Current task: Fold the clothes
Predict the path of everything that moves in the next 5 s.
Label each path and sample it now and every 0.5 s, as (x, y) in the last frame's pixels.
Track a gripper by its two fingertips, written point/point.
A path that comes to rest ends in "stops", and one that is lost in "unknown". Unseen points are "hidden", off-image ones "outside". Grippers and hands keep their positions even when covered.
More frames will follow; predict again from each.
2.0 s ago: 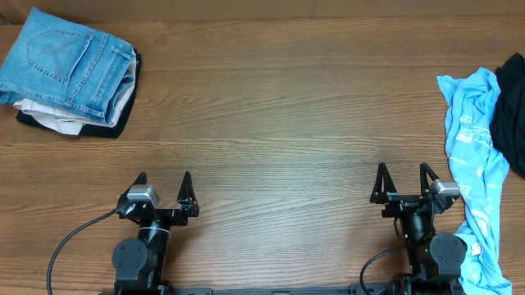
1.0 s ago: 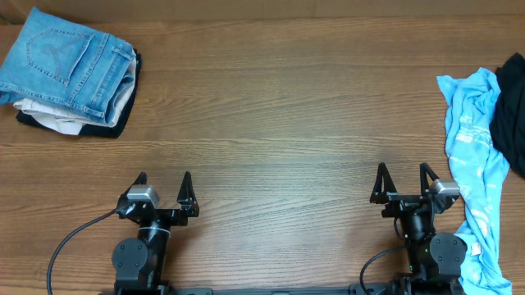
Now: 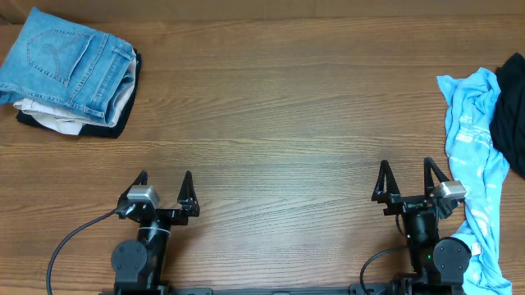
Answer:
light blue printed T-shirt: (476, 170) (476, 170) (476, 170) (475, 169) (469, 163) (390, 129) (340, 125) (302, 131) (264, 136) (256, 137) (256, 137)
robot's left gripper: (146, 173)/(187, 172) (135, 150)/(182, 154) (149, 94)/(192, 91) (177, 115)/(212, 106) (181, 112)/(211, 105) (175, 79)/(206, 73) (173, 75)/(206, 71) (165, 76)/(197, 71) (124, 74)/(161, 67) (124, 78)/(162, 72) (136, 82)/(172, 76)
robot's right gripper: (384, 161)/(425, 159) (412, 106)/(461, 110) (421, 67)/(464, 81) (461, 113)/(487, 137) (458, 130)/(458, 130) (346, 97)/(346, 97) (286, 106)/(286, 106) (252, 94)/(252, 94) (268, 47)/(297, 34) (318, 106)/(345, 107) (301, 134)/(321, 132)

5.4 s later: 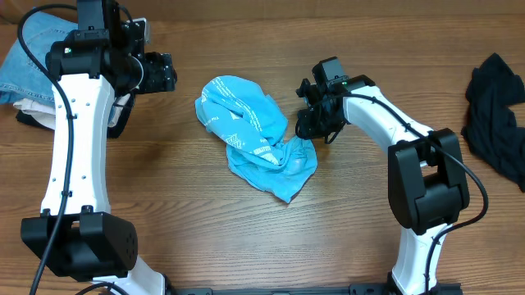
light blue printed T-shirt: (256, 137) (265, 101) (275, 89) (280, 87) (291, 69) (353, 96) (406, 139) (299, 105) (283, 90) (285, 108) (265, 122)
robot's left gripper: (143, 83)/(176, 78) (198, 69)/(230, 87) (258, 76)/(285, 88) (264, 68)/(291, 72) (265, 53)/(265, 54) (212, 24)/(214, 24) (175, 69)/(175, 69) (167, 59)/(168, 59) (163, 66)/(164, 66) (164, 62)/(166, 62) (171, 61)/(177, 62)
robot's right gripper: (302, 133)/(303, 133) (311, 30)/(312, 30) (314, 29)/(315, 29) (328, 25)/(328, 25) (340, 17)/(341, 17) (414, 20)/(415, 20) (460, 41)/(461, 41) outside outside (247, 37)/(248, 37) (238, 79)/(272, 70)

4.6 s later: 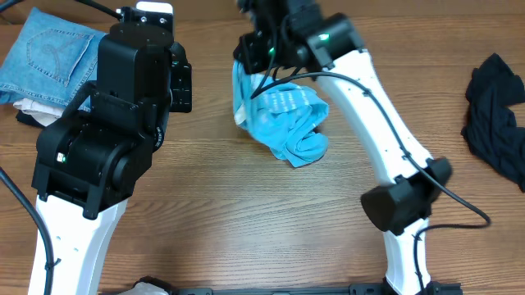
light blue printed T-shirt: (281, 113) (261, 124) (261, 124) (261, 124) (261, 124) (261, 124) (261, 124) (261, 122) (262, 120) (262, 116) (258, 100)
robot's left gripper: (158, 61)/(160, 61) (203, 73)/(210, 76) (278, 149)/(289, 163) (255, 127)/(271, 147) (262, 140)/(277, 157) (265, 135)/(266, 136) (258, 125)/(258, 125) (265, 130)/(282, 144) (272, 140)/(273, 141) (232, 52)/(233, 52) outside
robot's right gripper: (237, 60)/(237, 60) (288, 46)/(324, 43) (354, 27)/(389, 33) (354, 26)/(389, 32) (354, 24)/(390, 29) (354, 23)/(390, 28) (354, 26)/(390, 32) (354, 27)/(390, 33) (355, 27)/(390, 33) (354, 40)/(390, 46) (275, 75)/(305, 64)

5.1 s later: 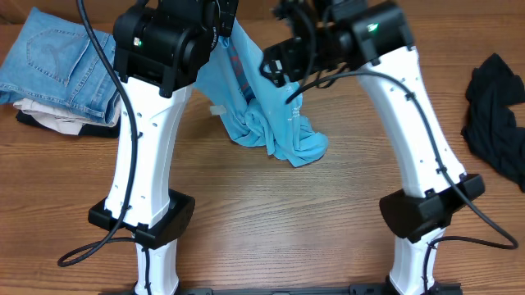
light blue printed T-shirt: (258, 98) (256, 91) (253, 81) (240, 100) (245, 120) (240, 124) (244, 130) (266, 137) (267, 138) (267, 138) (266, 114)
robot's left gripper: outside outside outside (146, 12)/(146, 12) (210, 108)/(210, 108) (161, 104)/(162, 104) (151, 100)/(151, 100) (157, 95)/(157, 95) (158, 94)/(158, 94) (158, 96)/(158, 96) (131, 70)/(131, 70)
robot's right gripper: (261, 70)/(292, 57) (239, 55)/(272, 53) (308, 35)/(340, 39) (297, 59)/(327, 56) (301, 40)/(330, 43) (301, 89)/(304, 89) (331, 135)/(331, 135) (369, 72)/(385, 79) (293, 96)/(313, 98) (312, 108)/(319, 108) (358, 77)/(358, 77)

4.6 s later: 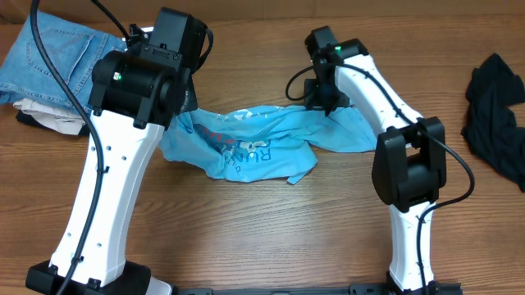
light blue printed T-shirt: (267, 138) (265, 105) (263, 72) (270, 49) (279, 29) (280, 39) (276, 71) (284, 102) (291, 126) (292, 136) (293, 138)
robot's left gripper: (157, 97)/(157, 97) (115, 53)/(115, 53) outside outside outside outside (132, 46)/(132, 46) (135, 111)/(135, 111) (155, 166)/(155, 166) (181, 162)/(181, 162) (187, 140)/(191, 139)
robot's right gripper: (322, 107)/(323, 107) (381, 49)/(381, 49) (440, 5)/(440, 5) outside outside outside (429, 27)/(429, 27) (440, 78)/(440, 78) (415, 169)/(415, 169) (401, 179)/(401, 179) (391, 151)/(391, 151)

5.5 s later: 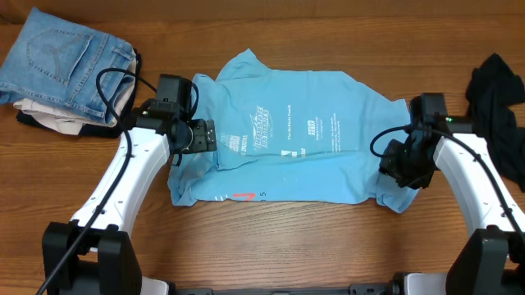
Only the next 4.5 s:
robot's left gripper: (174, 145)/(209, 140) (173, 144)/(210, 139) (173, 147)/(210, 142) (174, 144)/(210, 139) (169, 113)/(207, 111) (198, 62)/(231, 62) (217, 66)/(248, 71) (229, 54)/(257, 59) (221, 63)/(249, 64) (236, 68)/(237, 68)
robot's right gripper: (382, 172)/(396, 179) (378, 192)/(391, 199) (405, 163)/(405, 163) (428, 156)/(432, 159) (414, 97)/(448, 116) (419, 73)/(455, 84) (405, 84)/(439, 93) stops

